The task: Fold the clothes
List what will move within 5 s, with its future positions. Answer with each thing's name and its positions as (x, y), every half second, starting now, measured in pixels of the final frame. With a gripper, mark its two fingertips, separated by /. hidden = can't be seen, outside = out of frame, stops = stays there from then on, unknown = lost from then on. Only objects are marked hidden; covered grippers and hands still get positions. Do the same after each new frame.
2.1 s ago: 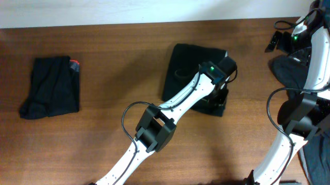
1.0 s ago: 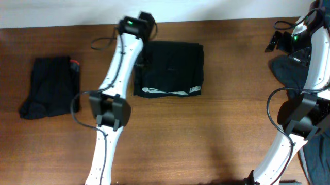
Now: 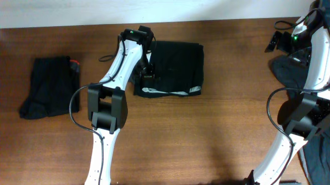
folded black garment with white stripe: (169, 69) (168, 70) (167, 70) (166, 70) (165, 70) (165, 71) (165, 71) (164, 71) (161, 74) stops
robot's left gripper: (136, 82)/(158, 81) (138, 85)/(159, 84) (134, 84)/(156, 83) (130, 83)/(152, 84) (131, 81)/(153, 83) (131, 82)/(152, 83) (138, 84)/(151, 84) (139, 84)/(150, 84) (129, 85)/(148, 86) (125, 84)/(145, 84) (126, 84)/(147, 84)

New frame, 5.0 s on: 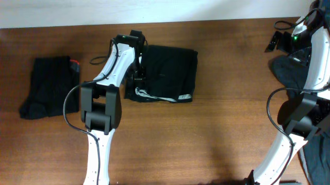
folded black garment with white stripe: (161, 74) (160, 75) (159, 76) (135, 67) (106, 62) (82, 63) (64, 66) (55, 70) stops
robot's left gripper: (126, 84)/(147, 84) (135, 86)/(143, 85) (137, 85)/(137, 85) (120, 71)/(121, 71) (82, 64)/(82, 64) (54, 65)/(55, 65) (32, 70)/(33, 70) (7, 80)/(33, 75) (41, 72)/(41, 72) (63, 79)/(63, 79) (71, 79)/(71, 79)

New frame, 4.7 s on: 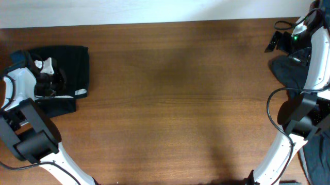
robot's left gripper: (73, 85)/(73, 85) (55, 71)/(55, 71) (30, 90)/(30, 90) (34, 100)/(34, 100) (17, 72)/(17, 72) (50, 55)/(58, 50) (51, 61)/(74, 47) stops
robot's right gripper: (266, 51)/(288, 62) (266, 51)/(288, 62) (266, 51)/(288, 62) (266, 51)/(288, 62) (266, 51)/(288, 62) (266, 51)/(288, 62) (266, 51)/(288, 62) (252, 35)/(280, 42) (246, 80)/(285, 65) (270, 145)/(310, 130) (252, 119)/(288, 110)

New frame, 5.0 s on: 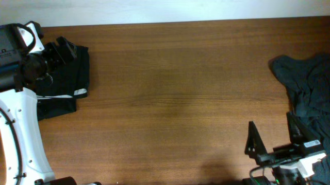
robot's left gripper: (51, 61)/(74, 47) (51, 61)/(74, 47) (51, 61)/(74, 47) (51, 61)/(74, 47) (51, 61)/(74, 47) (51, 61)/(74, 47) (44, 59)/(71, 46) (65, 99)/(98, 98) (90, 124)/(116, 124) (80, 112)/(108, 112) (80, 119)/(107, 115)
robot's right gripper: (252, 119)/(288, 110) (237, 109)/(269, 102) (226, 110)/(254, 104) (223, 114)/(249, 109) stops

